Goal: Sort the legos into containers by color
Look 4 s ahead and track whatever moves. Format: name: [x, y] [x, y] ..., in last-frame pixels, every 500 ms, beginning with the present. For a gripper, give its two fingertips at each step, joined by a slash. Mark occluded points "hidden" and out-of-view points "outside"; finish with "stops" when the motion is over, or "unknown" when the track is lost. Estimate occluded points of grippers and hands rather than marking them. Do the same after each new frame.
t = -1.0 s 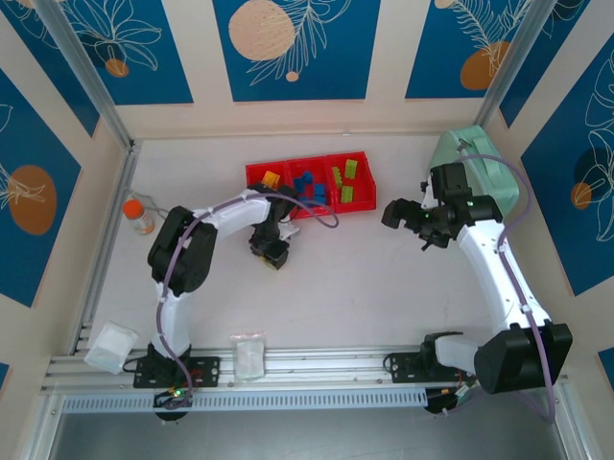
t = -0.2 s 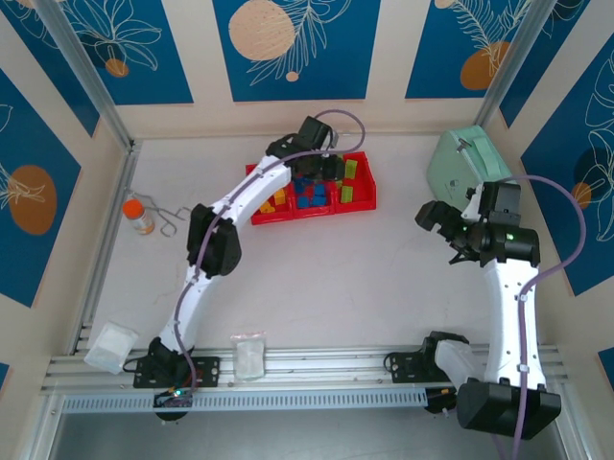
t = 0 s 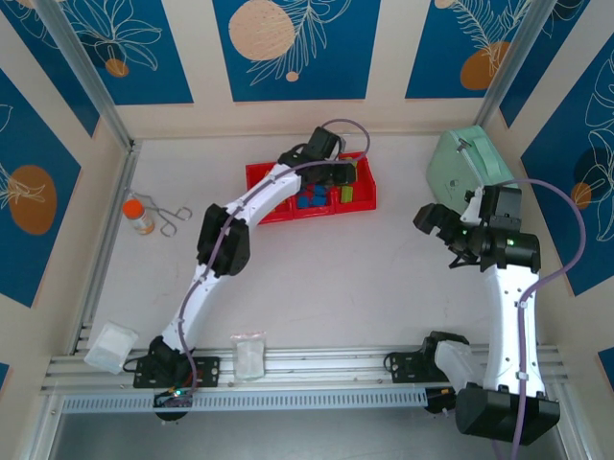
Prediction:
robot's left gripper: [346, 180]/[354, 179] [354, 179]/[368, 176] [334, 170]/[363, 170] [219, 182]/[255, 183] [157, 220]/[197, 217] [160, 222]/[198, 222] [180, 224]/[213, 225] [181, 216]/[214, 217] [180, 218]/[214, 219]
robot's right gripper: [422, 221]/[453, 240] [420, 226]/[450, 246] [421, 230]/[451, 251] [424, 227]/[449, 251] [399, 223]/[433, 222] [391, 219]/[422, 219] stops

